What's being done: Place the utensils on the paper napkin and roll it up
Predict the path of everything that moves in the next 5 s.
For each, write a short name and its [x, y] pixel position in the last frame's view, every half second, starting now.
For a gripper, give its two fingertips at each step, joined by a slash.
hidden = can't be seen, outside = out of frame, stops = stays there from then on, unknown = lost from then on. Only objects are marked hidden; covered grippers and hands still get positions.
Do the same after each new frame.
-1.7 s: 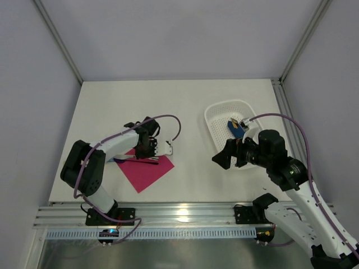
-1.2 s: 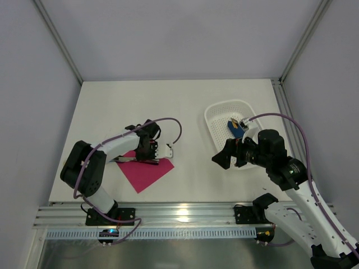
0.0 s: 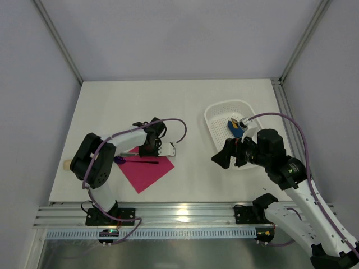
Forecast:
robot's left gripper: [145, 155]/[145, 156] [145, 154]/[144, 157] [140, 133]/[143, 143] [118, 118]/[132, 120] [110, 140]/[121, 130] [97, 150]/[101, 138] [93, 163]/[93, 155] [95, 163]/[95, 156] [95, 163]/[96, 157] stops
robot's right gripper: [213, 158]/[227, 153] [212, 158]/[227, 153] [214, 157]/[229, 152] [217, 156]/[233, 153] [216, 151]/[234, 152] [216, 147]/[234, 148] [214, 147]/[233, 150] stops

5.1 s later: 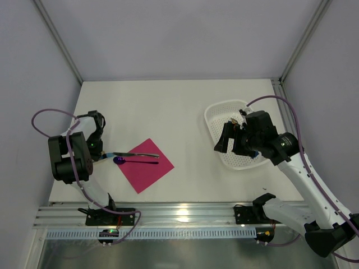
blue fork: [94, 158] [94, 157] [93, 157] [93, 147] [100, 128] [108, 119] hidden hidden hidden hidden hidden
robot's left gripper: [96, 161]/[97, 155] [96, 160]/[96, 159] [95, 161]/[95, 161] [94, 153]/[94, 153] [103, 128]/[103, 128] [125, 127]/[125, 127] [132, 155]/[132, 155] [134, 165]/[134, 165] [133, 168]/[133, 168] stops
robot's right gripper: [215, 148]/[234, 151] [216, 148]/[235, 151] [216, 148]/[235, 151] [215, 150]/[233, 152] [210, 145]/[226, 145] [211, 148]/[225, 144] [208, 154]/[221, 150] [207, 154]/[220, 150] [207, 156]/[220, 152] stops

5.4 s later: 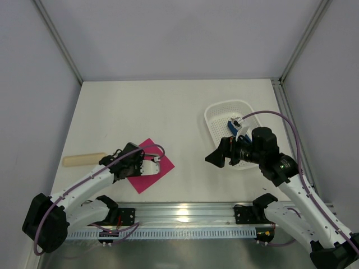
blue fork: hidden hidden [134, 171] [134, 171] [134, 171] [134, 171] [134, 171] [134, 171] [133, 169] [132, 164] [135, 161]
robot's left gripper: [130, 167]/[130, 169] [127, 150]/[132, 161] [125, 143]/[139, 145] [121, 165]/[129, 158] [126, 172]/[129, 163] [130, 169]/[131, 163] [131, 174]/[132, 168] [132, 172]/[132, 170] [131, 171]/[131, 171] [128, 161]/[128, 161] [132, 158]/[132, 158]

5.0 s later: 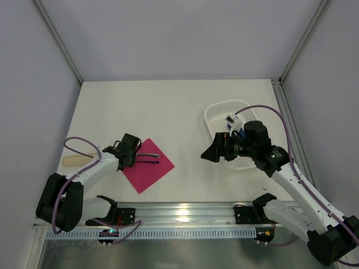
robot's left gripper: [132, 157]/[132, 157] [134, 152]/[134, 152] [133, 155]/[133, 155] [134, 155]/[134, 155] [133, 156]/[133, 155] [132, 156]/[133, 153] [136, 143]/[137, 141] [148, 138]/[148, 138] [148, 144]/[148, 144] stops
robot's right gripper: [202, 155]/[214, 153] [202, 155]/[214, 153] [202, 155]/[214, 153] [202, 155]/[214, 153] [202, 155]/[214, 153] [202, 155]/[214, 153] [195, 156]/[208, 156] [176, 150]/[187, 150] [170, 151]/[177, 152] [170, 153]/[178, 154] [169, 162]/[177, 162]

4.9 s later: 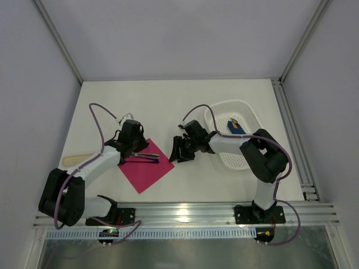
robot's right gripper: [170, 161]/[178, 161] [169, 162]/[177, 162] [170, 155]/[172, 154] [160, 146]/[160, 146] [155, 146]/[156, 146] [154, 147]/[154, 147] [151, 150]/[151, 150] [150, 153]/[150, 152] [150, 154]/[150, 154] [151, 155]/[151, 155] [154, 152]/[154, 152]

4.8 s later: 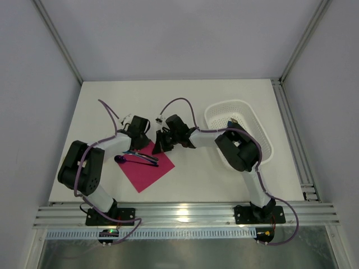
robot's left gripper: [146, 144]/[146, 144] [144, 142]/[146, 141] [141, 145]/[141, 145] [138, 145]/[138, 145] [135, 145]/[135, 145] [136, 146]/[136, 146] [136, 148]/[136, 148] [136, 150]/[136, 150] stops
robot's right gripper: [153, 153]/[153, 153] [156, 152]/[156, 152] [155, 151]/[155, 151] [154, 150]/[154, 150] [146, 141]/[146, 141] [148, 146]/[148, 146] stops

